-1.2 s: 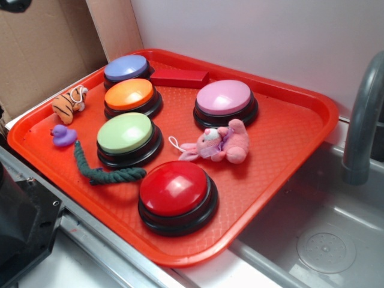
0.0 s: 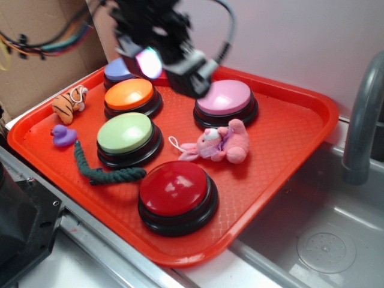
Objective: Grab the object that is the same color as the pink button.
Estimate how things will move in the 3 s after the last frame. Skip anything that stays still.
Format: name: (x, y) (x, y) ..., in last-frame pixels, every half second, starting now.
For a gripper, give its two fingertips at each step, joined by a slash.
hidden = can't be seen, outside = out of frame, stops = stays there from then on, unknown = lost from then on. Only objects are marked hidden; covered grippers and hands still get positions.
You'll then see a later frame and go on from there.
pink plush bunny: (219, 145) (219, 145) (218, 148) (217, 149) (205, 140) (186, 116) (167, 92)
robot's right gripper: (152, 77)/(191, 89) (203, 123)/(241, 140) (212, 147)/(246, 167) (215, 153)/(244, 170) (203, 152)/(226, 164) (188, 138)/(209, 146) (167, 91)/(191, 95)

